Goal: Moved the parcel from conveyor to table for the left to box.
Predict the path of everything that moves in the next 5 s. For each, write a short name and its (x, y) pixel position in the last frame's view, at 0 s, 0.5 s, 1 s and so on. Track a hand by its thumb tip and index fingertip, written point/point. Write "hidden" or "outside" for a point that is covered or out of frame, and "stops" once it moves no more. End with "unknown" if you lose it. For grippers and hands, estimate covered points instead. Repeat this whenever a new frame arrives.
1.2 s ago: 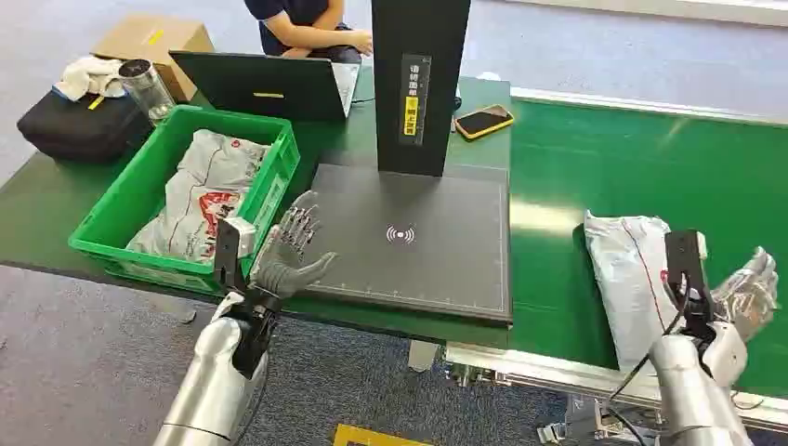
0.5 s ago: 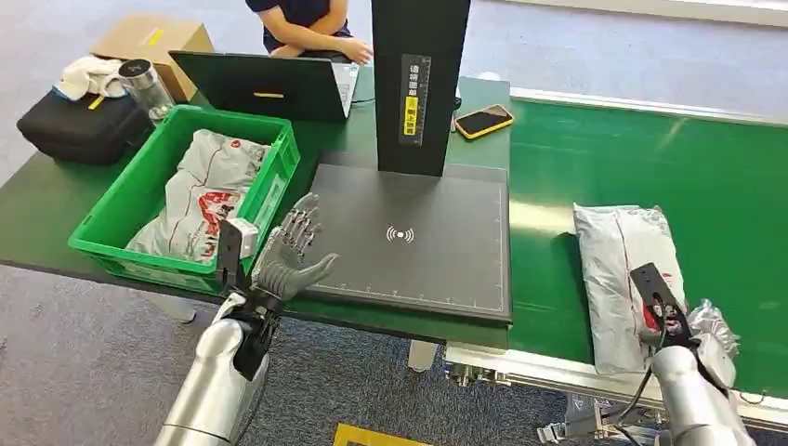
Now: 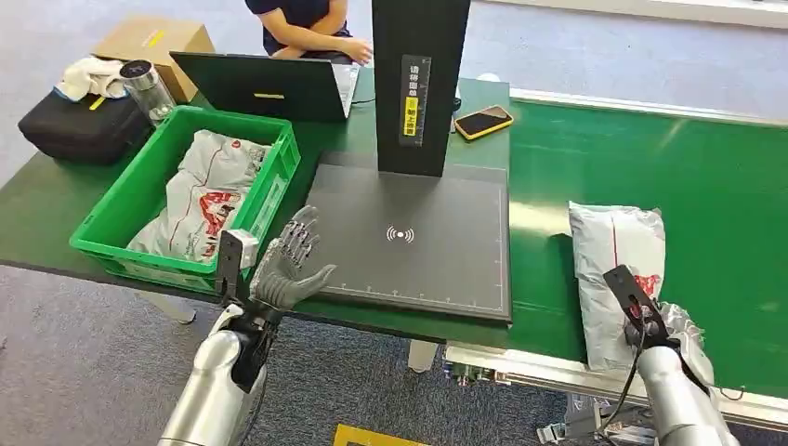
white plastic parcel with red print: (619, 286) (619, 285) (658, 229) (658, 150) (501, 160) (408, 176) (411, 201) (415, 227) (416, 237) stops
left robot hand: (335, 266)/(319, 237) (335, 266)/(318, 236) (334, 260)/(317, 230) (331, 253)/(316, 220) (327, 250)/(314, 217) (331, 250)/(319, 214) (346, 253)/(335, 213) (361, 256)/(351, 212) (379, 251)/(372, 195) (399, 241)/(396, 166) (408, 255)/(415, 218)
right robot hand: (635, 324)/(667, 306) (631, 316)/(661, 308) (665, 286)/(699, 273) (668, 233)/(697, 212) (537, 210)/(547, 183) (461, 200)/(465, 164) (467, 208)/(484, 160) (474, 216)/(503, 155) (483, 235)/(518, 174) (494, 261)/(531, 209) (506, 285)/(563, 225)
human hand on the left: (363, 42)/(372, 52) (366, 36)/(374, 46) (366, 36)/(374, 46) (366, 37)/(373, 47) (366, 36)/(373, 46) (363, 32)/(370, 42) (355, 24)/(364, 33) (347, 16)/(357, 23) (325, 24)/(336, 32) (295, 44)/(305, 53) (294, 46)/(303, 53)
human hand on the right: (283, 48)/(272, 55) (286, 49)/(275, 57) (287, 49)/(276, 57) (287, 49)/(276, 56) (286, 48)/(275, 56) (285, 48)/(274, 55) (284, 47)/(273, 55) (282, 47)/(271, 54) (289, 46)/(286, 53) (300, 46)/(311, 52) (299, 46)/(309, 53)

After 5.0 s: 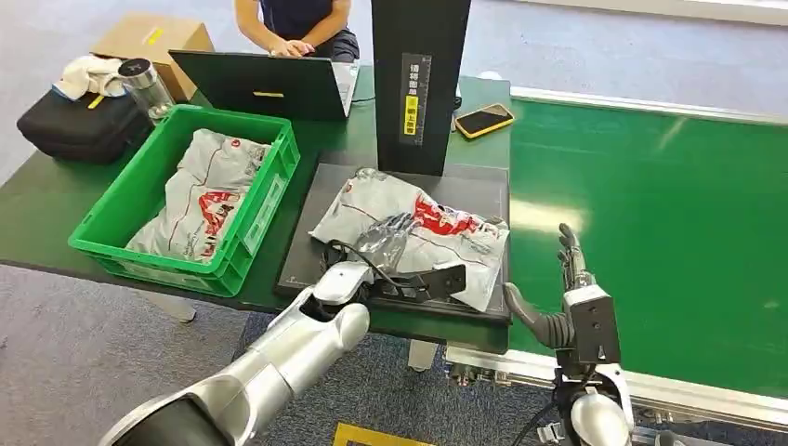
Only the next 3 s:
white plastic parcel with red print: (415, 237) (412, 238) (405, 237) (332, 176) (231, 141) (177, 164) (188, 185)
left robot hand: (408, 255)/(415, 218) (400, 256)/(408, 223) (403, 246)/(405, 209) (329, 184)/(318, 146) (235, 143)/(211, 109) (189, 155)/(159, 126) (199, 174)/(176, 147)
right robot hand: (506, 285)/(563, 225) (510, 286)/(573, 224) (516, 285)/(580, 221) (522, 284)/(589, 222) (530, 289)/(600, 229) (536, 297)/(609, 237) (538, 299)/(612, 239)

